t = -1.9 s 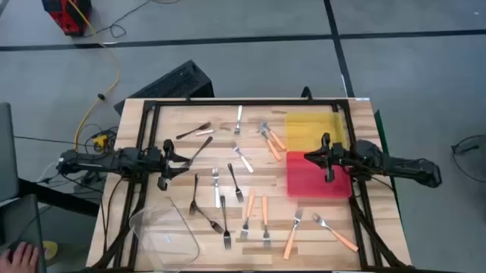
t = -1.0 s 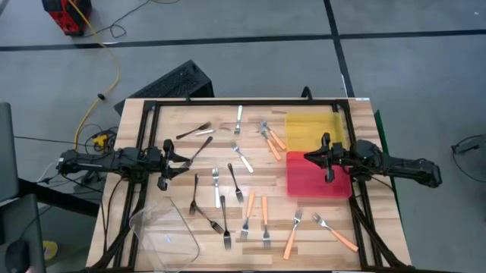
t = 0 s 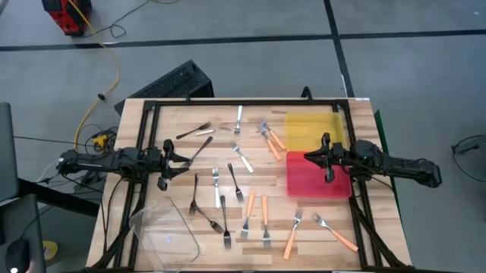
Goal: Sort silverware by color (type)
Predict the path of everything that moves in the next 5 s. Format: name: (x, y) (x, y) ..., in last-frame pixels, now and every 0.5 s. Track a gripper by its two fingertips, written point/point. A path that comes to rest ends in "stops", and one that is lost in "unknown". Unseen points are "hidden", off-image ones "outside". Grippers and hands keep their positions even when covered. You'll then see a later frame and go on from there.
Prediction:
robot's left gripper: (190, 161)/(189, 169) (190, 161)/(189, 169) (190, 161)/(189, 169) (189, 160)/(189, 168) (190, 160)/(189, 167) (183, 147)/(182, 153) (180, 135)/(180, 142) (182, 133)/(182, 141) stops
robot's right gripper: (304, 158)/(303, 155) (304, 157)/(303, 155) (304, 157)/(303, 155) (304, 155)/(303, 154) (306, 156)/(305, 154) (313, 145)/(312, 143) (314, 142)/(314, 140) (320, 188)/(321, 186) (329, 222)/(330, 220) (328, 236)/(336, 227) (330, 233)/(338, 223)

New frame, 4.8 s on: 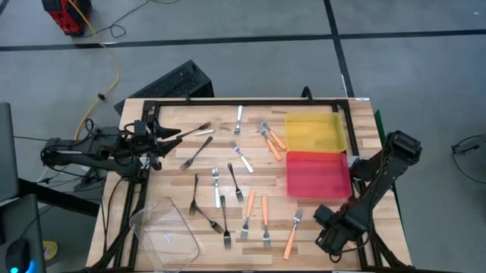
orange-handled fork: hidden hidden hidden hidden (324, 227) (297, 217) (259, 214) (214, 216) (185, 220) (182, 228) (178, 236)
robot's right gripper: (328, 236)/(336, 226) (331, 235)/(338, 225) (334, 233)/(338, 226) (335, 230)/(336, 229) (327, 231)/(328, 230) (292, 216)/(293, 214) (247, 188)/(247, 186) (205, 197)/(205, 195) (173, 226)/(172, 223) (172, 235)/(170, 232) (174, 237)/(172, 234)

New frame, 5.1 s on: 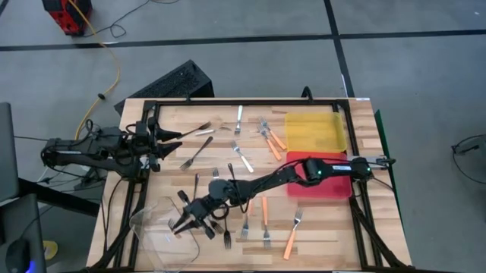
orange-handled fork: (176, 231) (178, 233) (182, 236) (183, 238) (182, 234) (180, 229) (178, 225) (179, 225) (179, 226) (178, 229) (177, 231)
robot's right gripper: (174, 235)/(172, 232) (176, 237)/(174, 234) (179, 239)/(176, 237) (181, 241)/(178, 239) (181, 238)/(179, 236) (178, 234)/(176, 233) (177, 227)/(175, 226) (177, 224)/(175, 223) (178, 224)/(174, 221) (178, 224)/(172, 219) (178, 216)/(172, 208)

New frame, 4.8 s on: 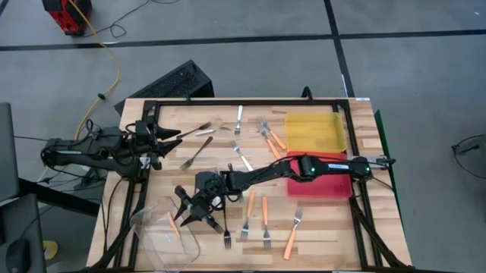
robot's left gripper: (181, 133)/(183, 140) (182, 135)/(183, 143) (183, 137)/(183, 145) (179, 128)/(182, 135) (184, 143)/(184, 151) (183, 154)/(180, 162) (182, 150)/(180, 158) (182, 150)/(180, 158) (183, 148)/(181, 156) stops
robot's right gripper: (179, 227)/(172, 221) (204, 192)/(200, 184) (251, 191)/(248, 185) (260, 168)/(257, 163) (265, 165)/(263, 159) (287, 193)/(287, 186) (246, 180)/(247, 175) (235, 182)/(239, 172) (230, 181)/(236, 173) (229, 184)/(236, 176) (229, 185)/(235, 178)

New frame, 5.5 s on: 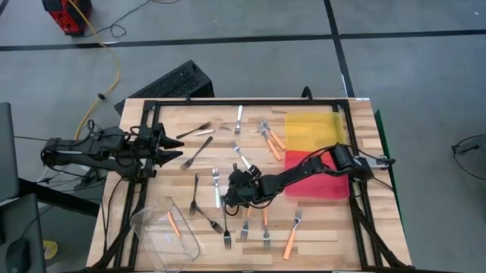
dark metal fork: (238, 184) (238, 184) (238, 184) (239, 182) (238, 183) (236, 185) (256, 177) (280, 168) (300, 164) (307, 172) (313, 178)
robot's right gripper: (228, 184)/(235, 177) (231, 186)/(238, 180) (234, 185)/(239, 181) (237, 184)/(238, 184) (233, 185)/(233, 184) (233, 184)/(233, 183) (242, 171)/(242, 171) (274, 166)/(274, 166) (302, 163)/(302, 163) (311, 173)/(311, 173) (311, 175)/(311, 175)

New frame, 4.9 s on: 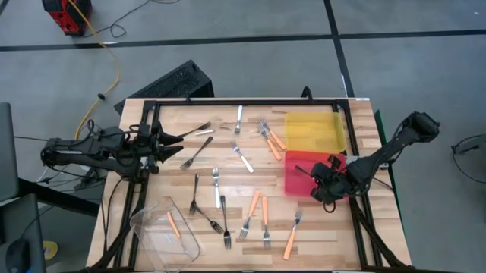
robot's right gripper: (311, 175)/(311, 175) (314, 177)/(314, 176) (314, 178)/(315, 176) (313, 181)/(316, 176) (304, 178)/(306, 173) (278, 154)/(282, 149) (251, 160)/(256, 153) (239, 160)/(245, 152) (238, 160)/(244, 152) (238, 160)/(244, 153) (241, 161)/(247, 154)

